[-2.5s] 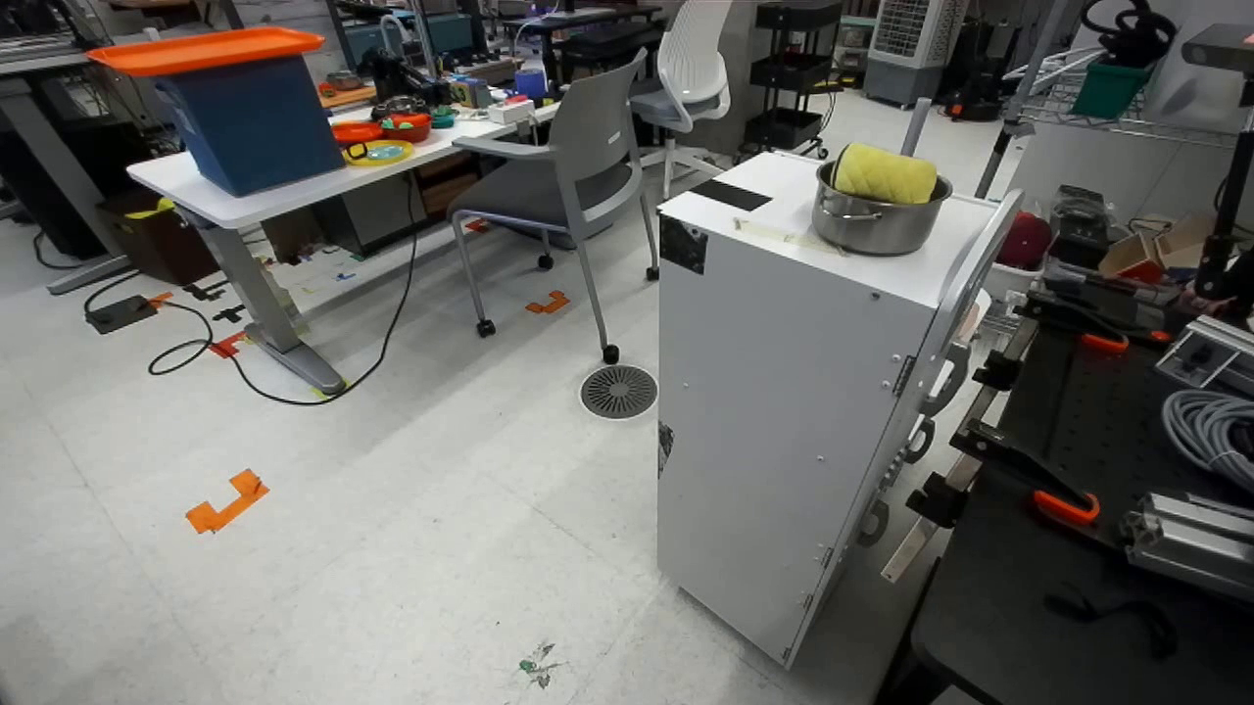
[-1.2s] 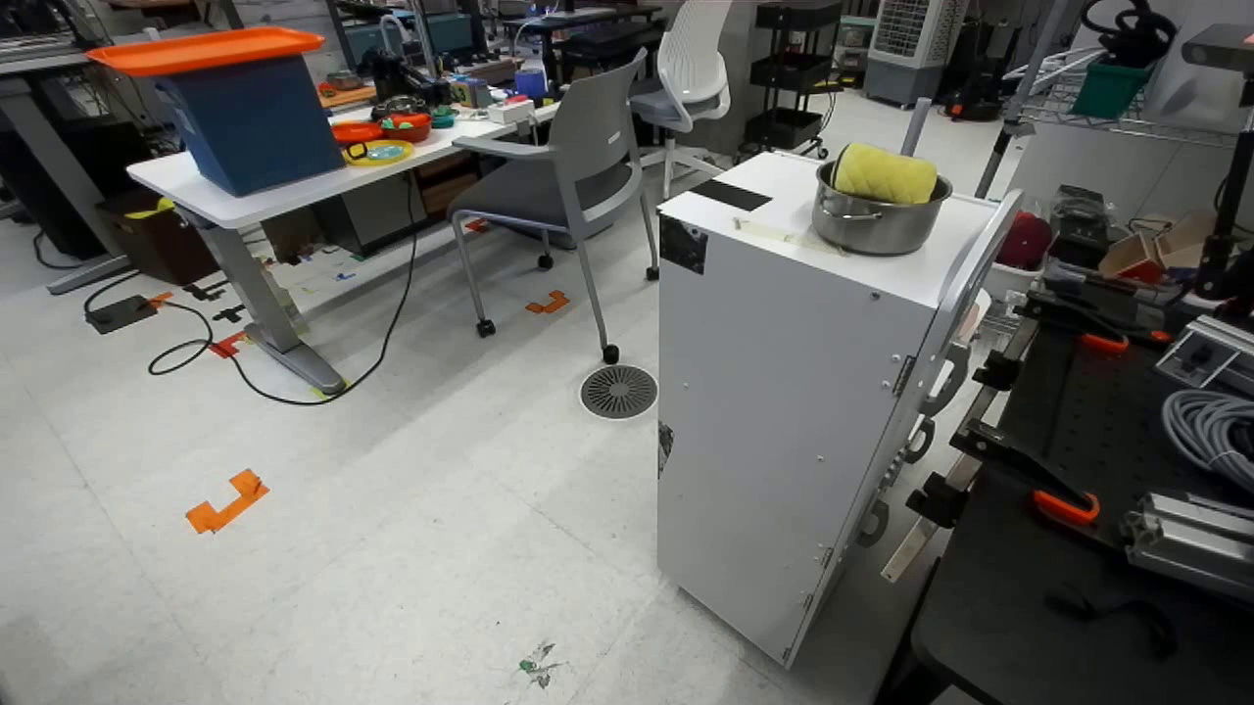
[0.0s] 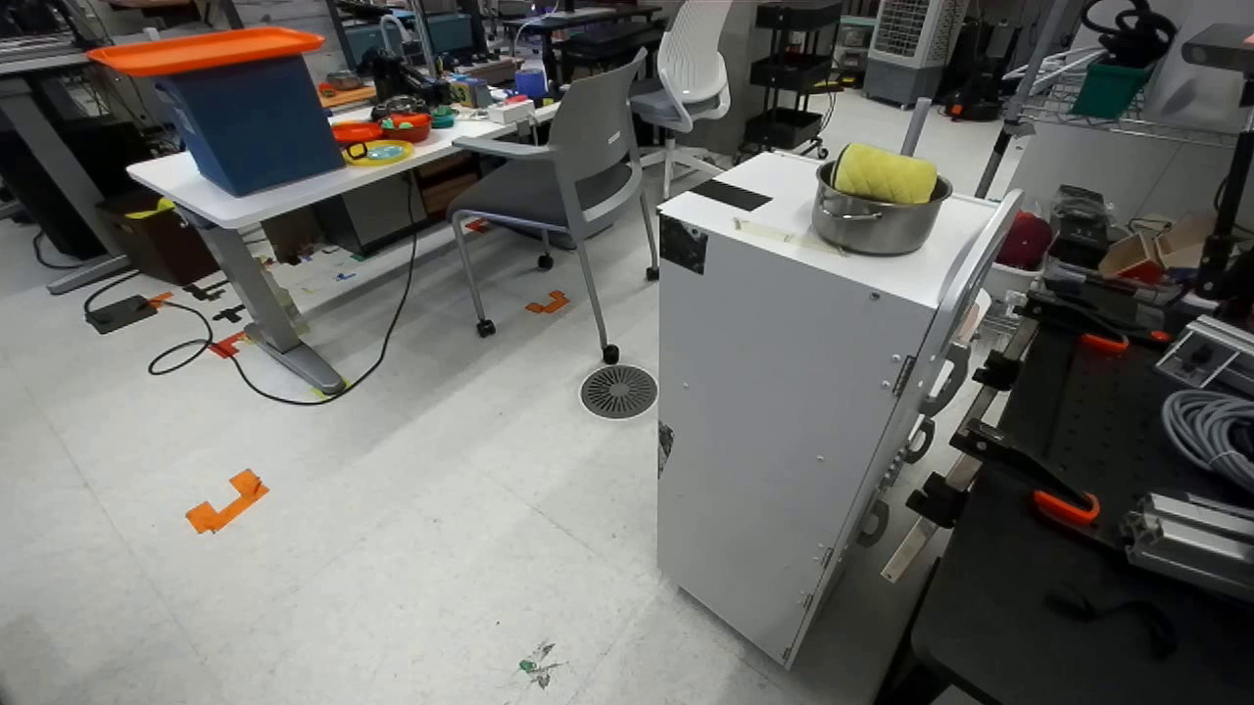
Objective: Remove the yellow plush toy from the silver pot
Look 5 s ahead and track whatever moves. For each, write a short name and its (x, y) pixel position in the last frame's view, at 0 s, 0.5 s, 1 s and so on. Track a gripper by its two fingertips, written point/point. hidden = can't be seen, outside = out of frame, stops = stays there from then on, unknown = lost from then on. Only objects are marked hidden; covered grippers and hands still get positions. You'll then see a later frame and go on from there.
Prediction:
gripper: outside outside outside outside outside (989, 22)/(949, 42) (977, 51)/(943, 72) (974, 63)/(941, 85) (975, 73)/(943, 97) (956, 108)/(925, 139) (918, 111)/(886, 140)

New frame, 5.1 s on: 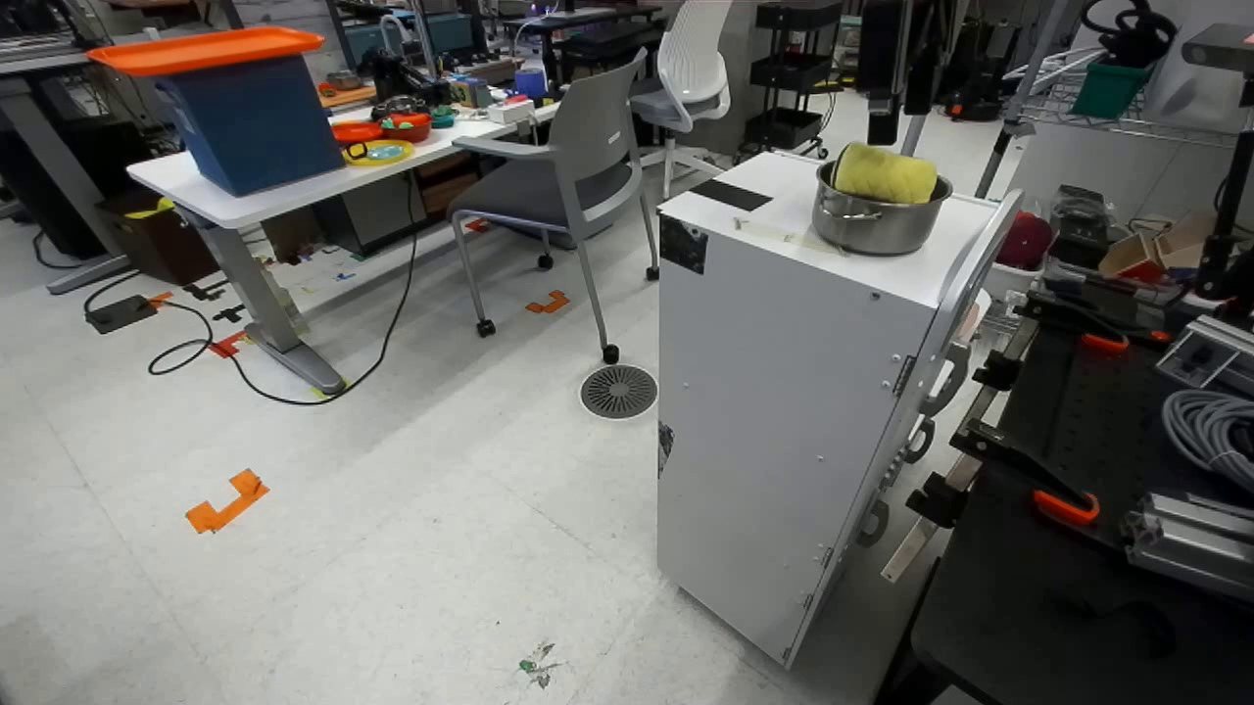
yellow plush toy: (886, 174) (886, 174) (886, 174) (888, 170) (892, 132) (907, 98) (931, 78) (954, 78) (920, 128) hidden hidden
gripper: (916, 114)/(883, 143) (910, 137)/(880, 169) (903, 160)/(884, 183) (896, 173)/(891, 179) (900, 147)/(895, 150) (907, 76)/(901, 79) (933, 66)/(926, 68) (969, 76)/(962, 78) (990, 74)/(950, 85) (1007, 59)/(936, 78) (1009, 62)/(938, 81)

